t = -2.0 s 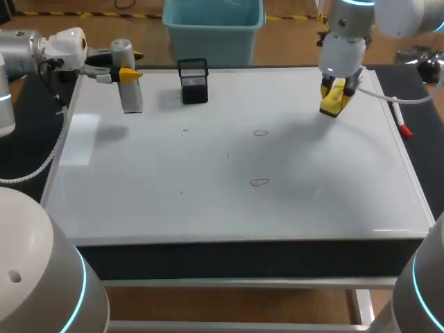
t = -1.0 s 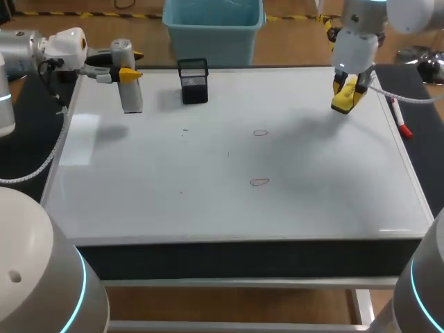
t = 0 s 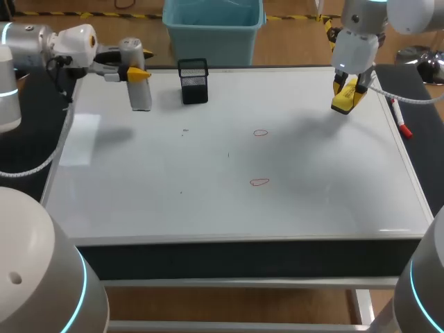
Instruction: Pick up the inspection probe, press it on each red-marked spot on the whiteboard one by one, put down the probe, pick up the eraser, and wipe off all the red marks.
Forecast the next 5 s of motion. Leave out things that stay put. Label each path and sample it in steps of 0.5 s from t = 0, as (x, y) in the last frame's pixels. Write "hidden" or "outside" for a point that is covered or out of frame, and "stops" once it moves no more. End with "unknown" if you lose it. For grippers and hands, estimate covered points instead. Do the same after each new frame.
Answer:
grey inspection probe: (136, 74) (179, 77) (221, 87) (251, 94) (255, 98) (260, 102) (261, 103) (261, 103) (256, 96) (226, 90) (180, 87)
robot's left gripper: (146, 62) (189, 66) (233, 76) (263, 84) (272, 89) (274, 92) (274, 92) (273, 93) (272, 90) (242, 74) (192, 74)

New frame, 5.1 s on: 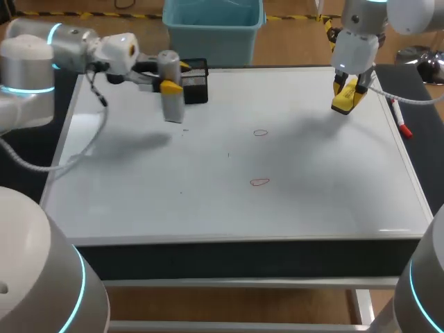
grey inspection probe: (171, 87) (156, 90) (140, 93) (128, 96) stops
yellow whiteboard eraser: (348, 95) (343, 95) (339, 96) (327, 98) (282, 117) (253, 126) (248, 128) (252, 128) (262, 125) (276, 121) (291, 117)
robot's left gripper: (182, 76) (148, 82) (137, 83) stops
robot's right gripper: (348, 97) (348, 97) (348, 97) (328, 100) (281, 119) (249, 130) (249, 131) (253, 132) (265, 129) (281, 128) (291, 120)

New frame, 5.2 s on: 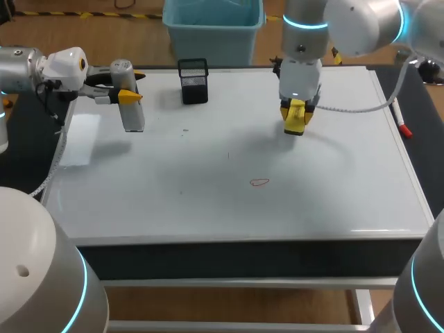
grey inspection probe: (128, 96) (128, 96) (128, 96) (128, 96) (132, 103) (174, 119) (216, 136) (249, 147) (258, 147) stops
yellow whiteboard eraser: (296, 116) (318, 112) (338, 111) (345, 110) stops
robot's left gripper: (137, 84) (137, 84) (137, 84) (137, 84) (143, 91) (186, 112) (233, 133) (264, 141) (271, 141) stops
robot's right gripper: (297, 118) (318, 115) (341, 112) (346, 112) stops

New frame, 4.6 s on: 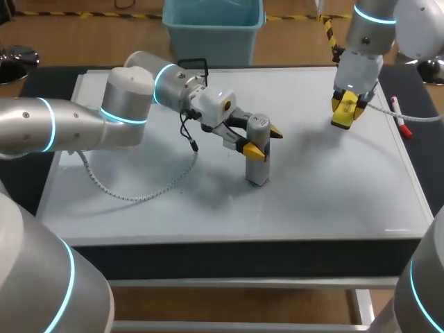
grey inspection probe: (258, 149) (259, 149) (259, 149) (248, 137) (201, 111) (164, 97) (142, 91) (131, 90) stops
yellow whiteboard eraser: (345, 110) (345, 110) (345, 110) (345, 110) (345, 110) (345, 110) (345, 110) (345, 110) (344, 111) (330, 121) (300, 143)
robot's left gripper: (271, 143) (271, 142) (271, 142) (261, 129) (210, 101) (170, 84) (148, 79) (141, 79) stops
robot's right gripper: (347, 112) (347, 112) (347, 112) (347, 112) (347, 112) (347, 112) (347, 112) (347, 112) (347, 112) (333, 122) (305, 149)

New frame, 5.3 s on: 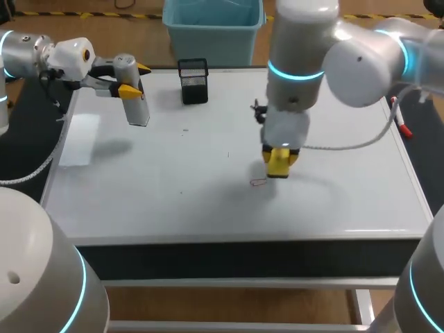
yellow whiteboard eraser: (280, 156) (259, 170) (252, 173) (255, 174) (266, 172) (278, 169) (290, 166) (305, 146) (308, 142) (308, 134) (303, 110)
robot's right gripper: (281, 160) (259, 176) (252, 177) (255, 178) (265, 177) (282, 174) (291, 169) (307, 149) (310, 147) (310, 142) (304, 111)

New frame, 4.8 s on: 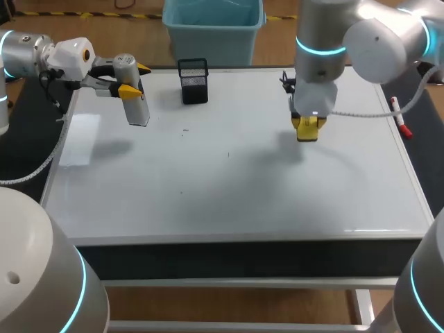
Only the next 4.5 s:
yellow whiteboard eraser: (307, 121) (298, 94) (288, 83) (281, 77) (279, 78) (278, 80) stops
robot's right gripper: (308, 125) (299, 96) (289, 84) (283, 78) (280, 79) (279, 80) (279, 81) (279, 81) (288, 71) (308, 55)

